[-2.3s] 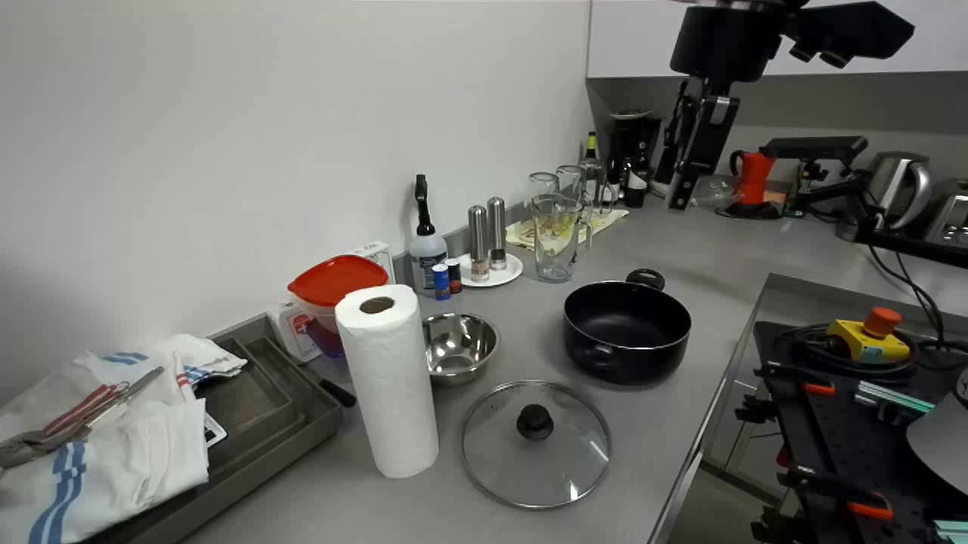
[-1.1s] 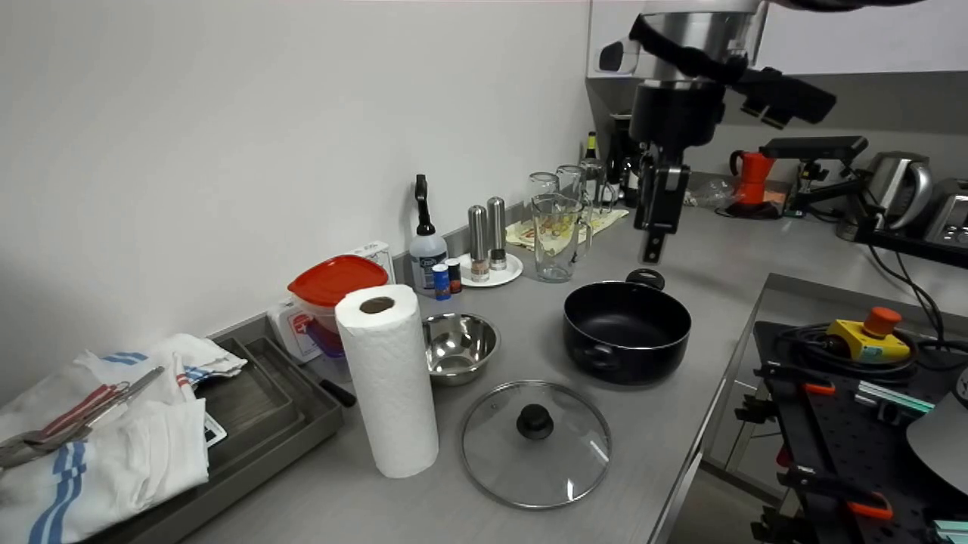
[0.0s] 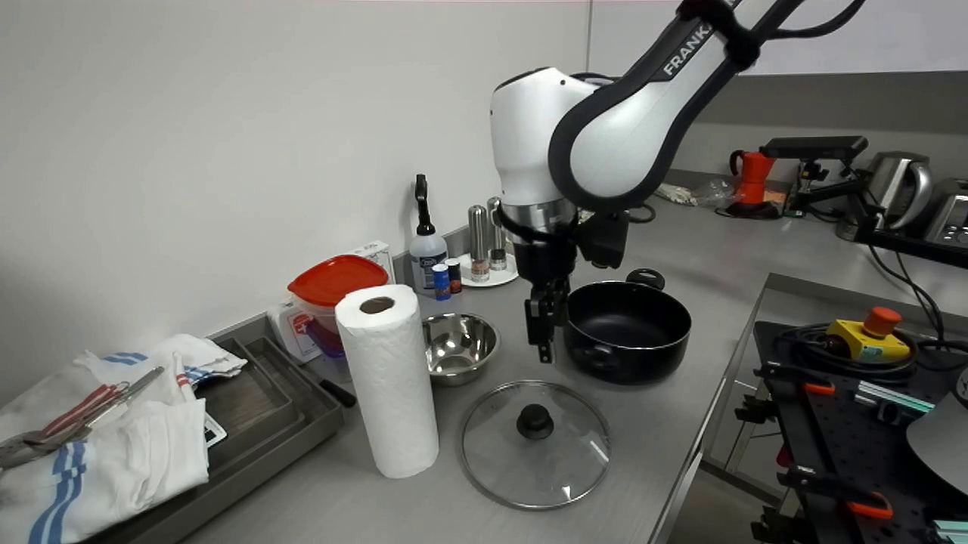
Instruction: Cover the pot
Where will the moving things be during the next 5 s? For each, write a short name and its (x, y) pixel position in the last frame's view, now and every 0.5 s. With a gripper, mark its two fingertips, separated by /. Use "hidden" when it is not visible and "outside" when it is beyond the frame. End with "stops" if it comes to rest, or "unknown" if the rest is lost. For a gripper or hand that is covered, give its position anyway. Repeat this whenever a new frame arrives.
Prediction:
glass lid with black knob: (535, 443) (535, 443) (535, 443) (535, 443) (536, 443) (536, 441) (538, 442) (542, 451) (548, 448) (557, 419) (561, 376)
gripper: (560, 325)/(548, 359) (542, 356)/(528, 391) (537, 373)/(522, 409) (540, 383)/(525, 419) (544, 392)/(531, 428) (542, 406)/(535, 426) (542, 407)/(536, 427) (544, 414)/(538, 436) (554, 412)/(552, 438) (555, 373)/(554, 395) (559, 328)/(554, 344)

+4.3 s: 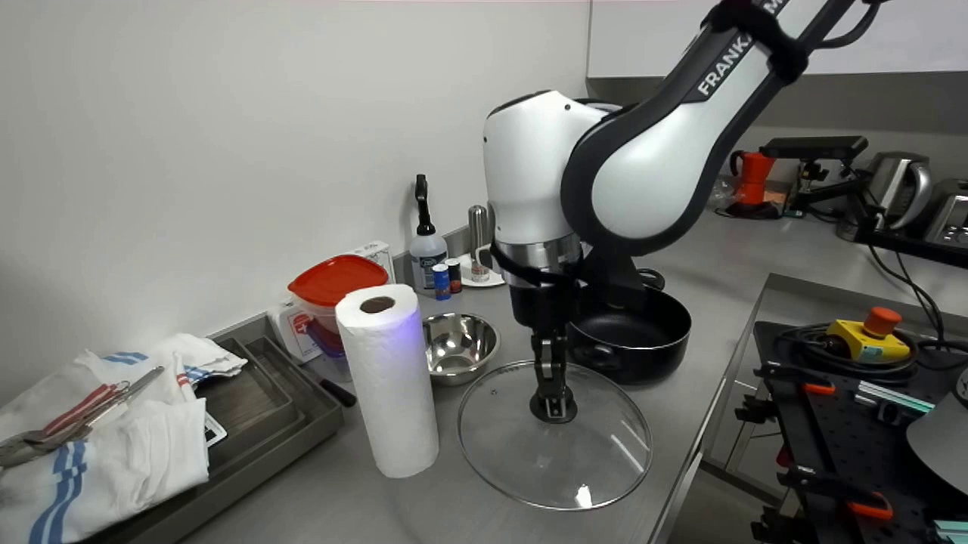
glass lid with black knob: (555, 434) (560, 390) (564, 346) (573, 313) (591, 303) (605, 299) (616, 298) (621, 305) stops
gripper: (556, 389)/(555, 413) (557, 341)/(554, 360) (565, 303)/(558, 316) (580, 283)/(571, 294) (598, 275)/(588, 286) (613, 271)/(602, 281) (624, 273)/(611, 282) (629, 281)/(614, 289) (631, 283)/(616, 289) (631, 287)/(616, 293) (633, 291)/(617, 296)

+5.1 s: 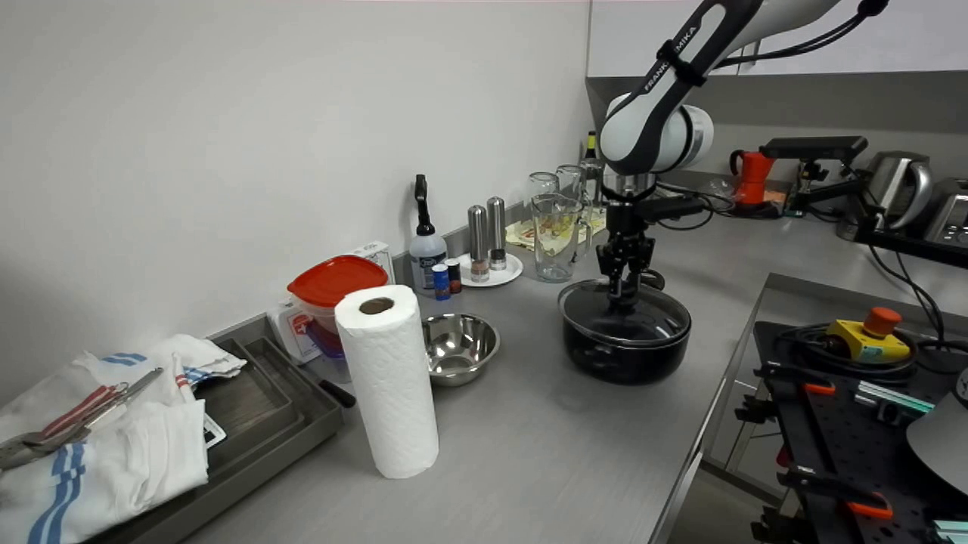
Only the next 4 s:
gripper: (633, 291)/(617, 296) (634, 289)/(618, 293) (635, 288)/(619, 293) (637, 287)/(621, 292) (633, 289)/(617, 295) (630, 287)/(613, 294) (635, 278)/(605, 290) (634, 276)/(604, 288) (635, 270)/(604, 281)

